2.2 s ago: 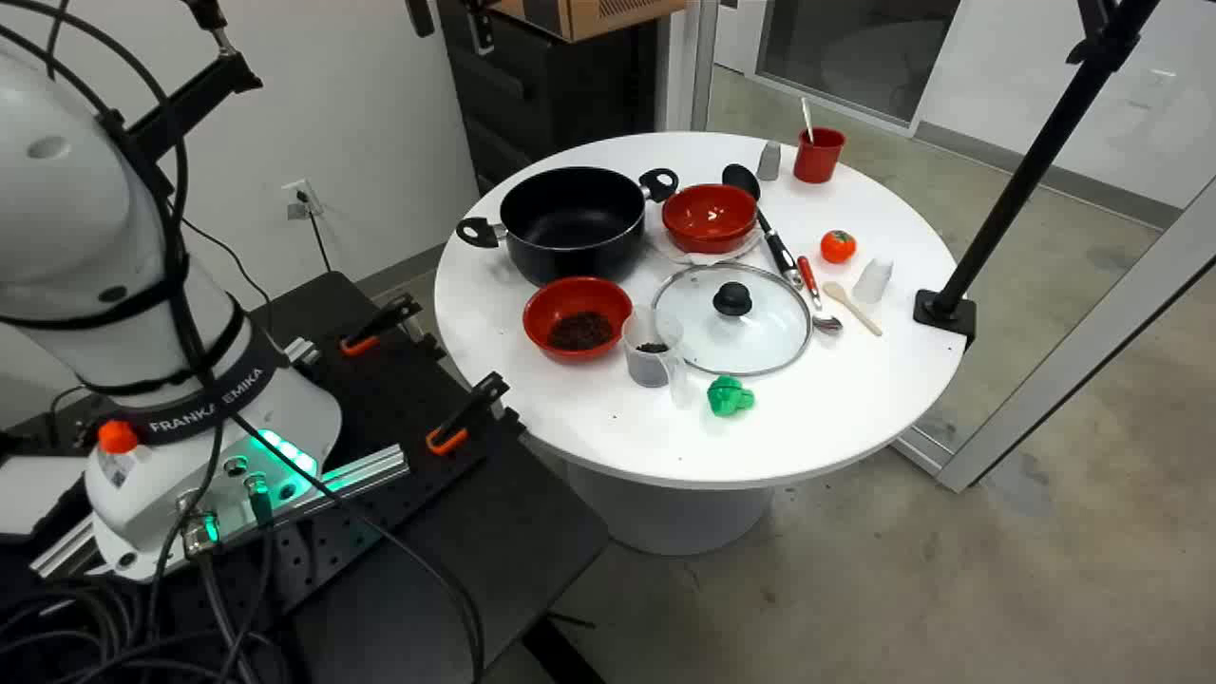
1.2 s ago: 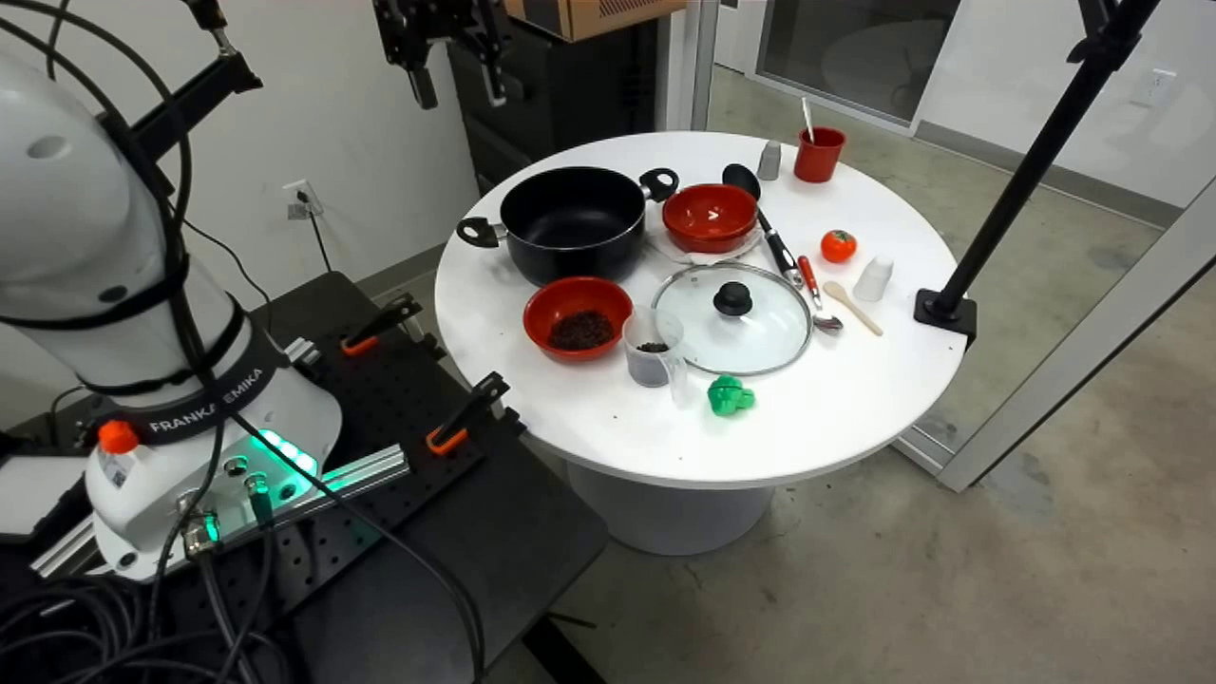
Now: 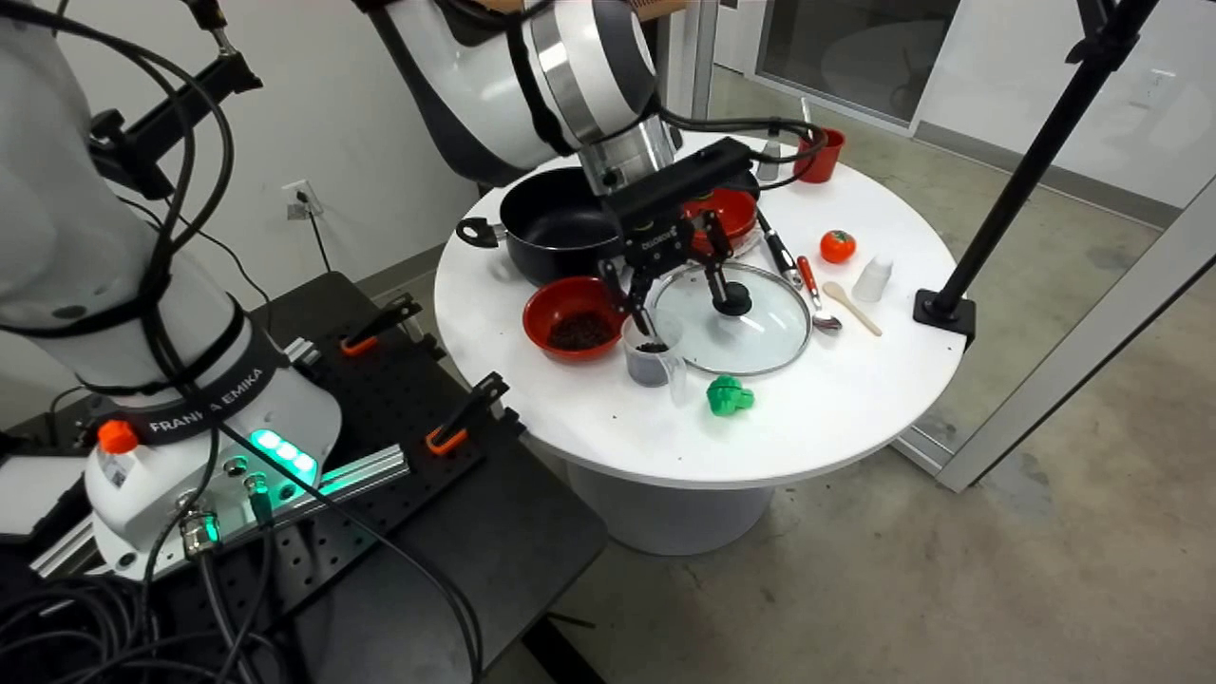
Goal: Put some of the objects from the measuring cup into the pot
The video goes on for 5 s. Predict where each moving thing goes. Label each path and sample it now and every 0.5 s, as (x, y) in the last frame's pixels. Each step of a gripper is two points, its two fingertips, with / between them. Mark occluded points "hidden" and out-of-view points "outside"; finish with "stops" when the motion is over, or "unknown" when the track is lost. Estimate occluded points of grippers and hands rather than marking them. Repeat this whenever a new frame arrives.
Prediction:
clear plastic measuring cup: (656, 352) (656, 352) (655, 351) (654, 350) (653, 350) (652, 350) (653, 350) (651, 350) (638, 334) (623, 315) (617, 285)
red bowl with dark beans: (578, 317) (578, 317) (578, 317) (578, 317) (578, 317) (578, 317) (578, 317) (578, 317) (566, 317) (551, 316) (541, 315)
gripper: (718, 299)/(656, 333) (709, 347)/(654, 377) (690, 370)/(651, 390) (698, 359)/(646, 385) (689, 371)/(659, 387) (691, 373)/(658, 389) (700, 369)/(658, 389) (688, 378)/(673, 385) (666, 368)/(651, 375) (650, 339)/(634, 346) (649, 327)/(632, 333)

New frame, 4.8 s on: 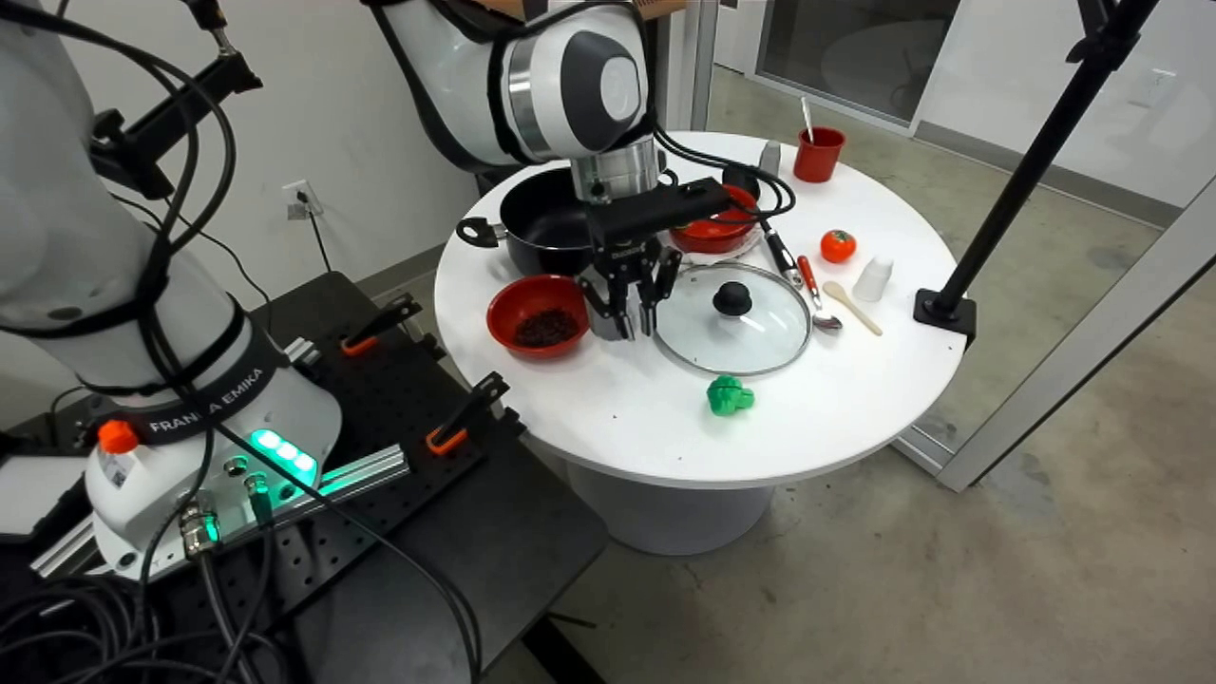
clear plastic measuring cup: (614, 304) (623, 258) (616, 167) (607, 146) (604, 136) (602, 126) (604, 121) (622, 127) (630, 119) (632, 101) (635, 88)
gripper: (648, 333)/(632, 339) (657, 291)/(639, 297) (653, 183)/(635, 191) (643, 153)/(626, 160) (643, 154)/(626, 161) (640, 149)/(623, 156) (637, 128)/(620, 136) (659, 128)/(642, 137) (662, 97)/(647, 108) (656, 62)/(644, 74) (659, 43)/(650, 57)

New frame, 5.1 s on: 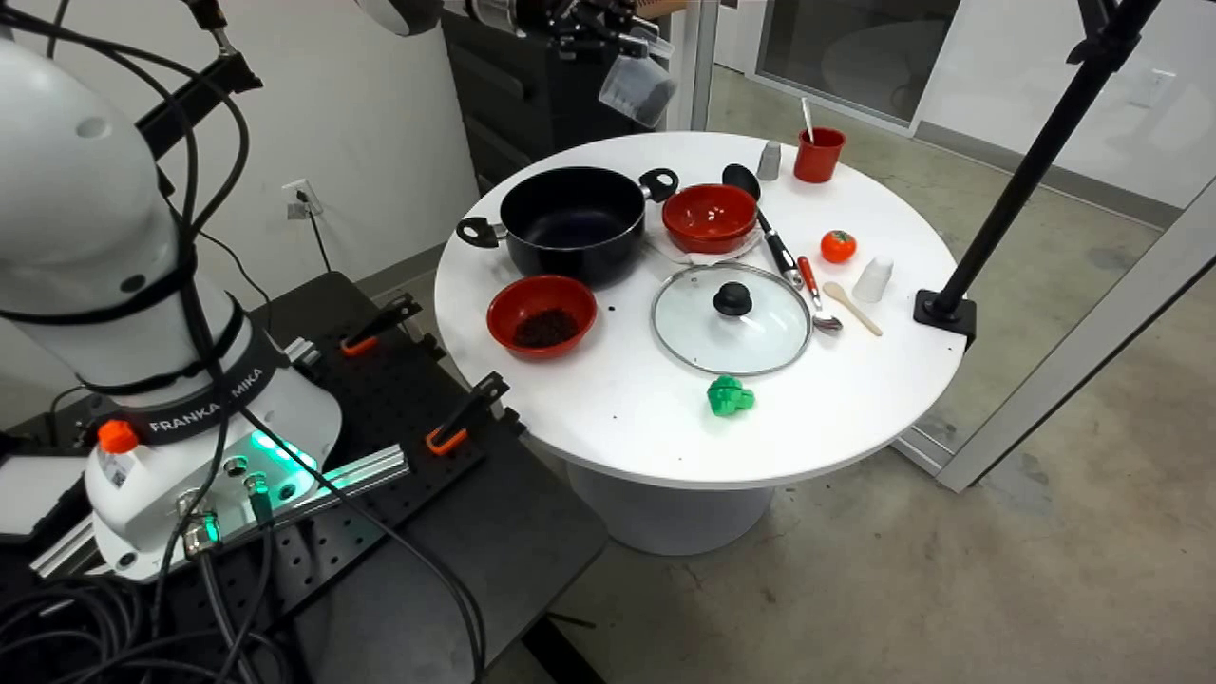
clear plastic measuring cup: (636, 85) (628, 84) (627, 86) (622, 80) (615, 68) (617, 60) (623, 63) (626, 66) (623, 74) (618, 80) (614, 82)
gripper: (658, 34)/(650, 48) (639, 25)/(630, 38) (637, 34)/(628, 45) (631, 20)/(624, 30) (610, 1)/(603, 11) outside outside/(605, 4) outside/(610, 5) (610, 8)/(606, 15) (601, 15)/(597, 23) (596, 19)/(592, 26)

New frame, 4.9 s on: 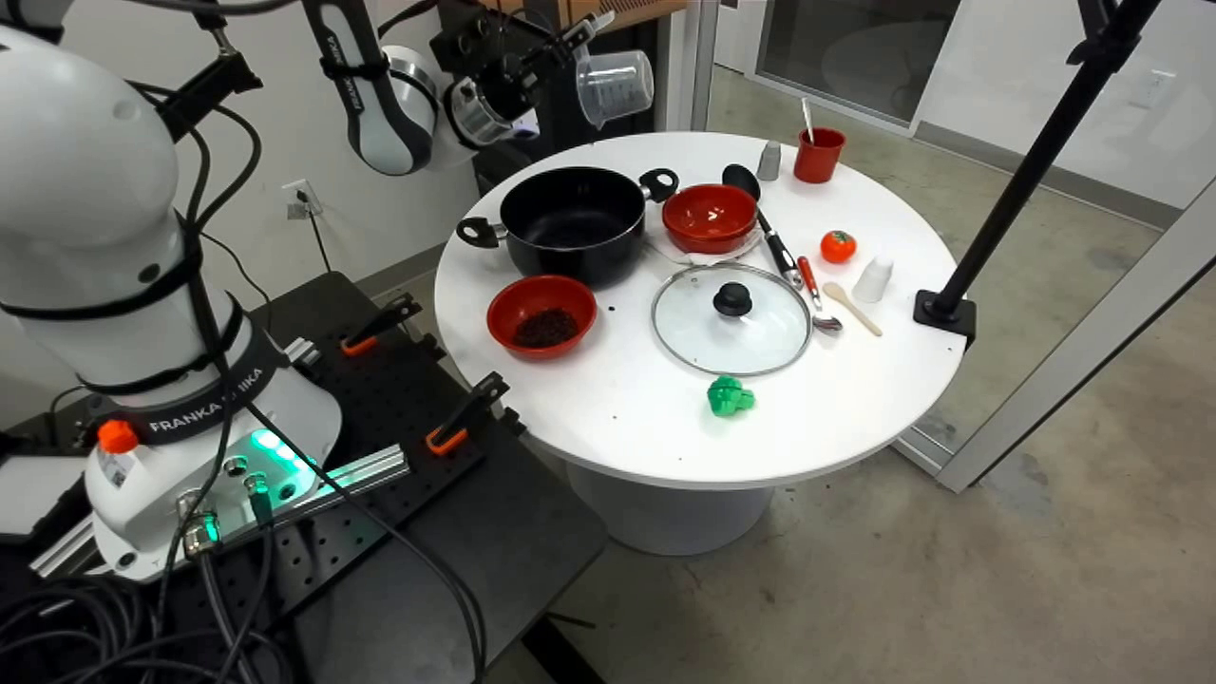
clear plastic measuring cup: (614, 82) (610, 85) (590, 99) (589, 110) (673, 97) (709, 107) (762, 124) (871, 155) (880, 205) (890, 257) (881, 304)
gripper: (596, 18)/(592, 25) (595, 22)/(591, 29) (571, 39)/(568, 46) (569, 54)/(564, 61) (680, 34)/(672, 45) (737, 54)/(723, 66) (808, 86)/(788, 97) (934, 150)/(906, 156) (913, 231)/(887, 229) (914, 285)/(890, 281) (901, 331)/(877, 325)

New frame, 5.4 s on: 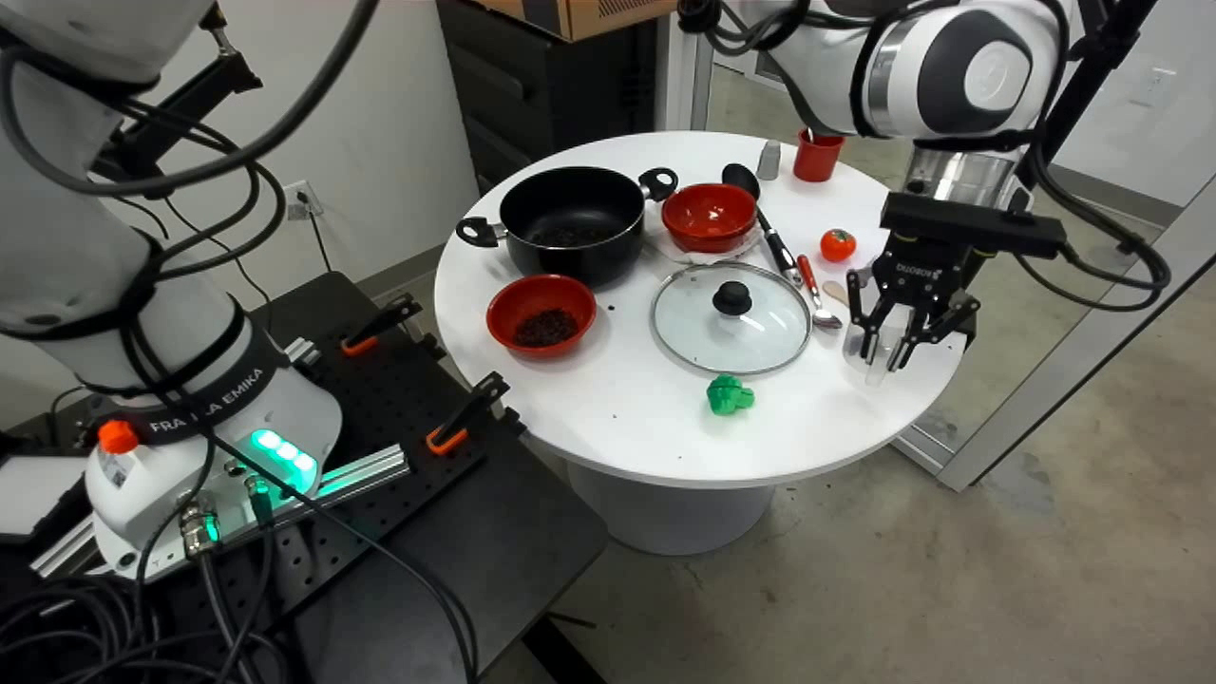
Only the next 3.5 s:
clear plastic measuring cup: (872, 342) (868, 372) stops
gripper: (891, 374)/(868, 368) (873, 413)/(852, 407) (885, 411)/(847, 400) (916, 402)/(840, 382) (981, 322)/(890, 307) (983, 200)/(886, 194) (872, 132)/(790, 131) (788, 100)/(712, 100)

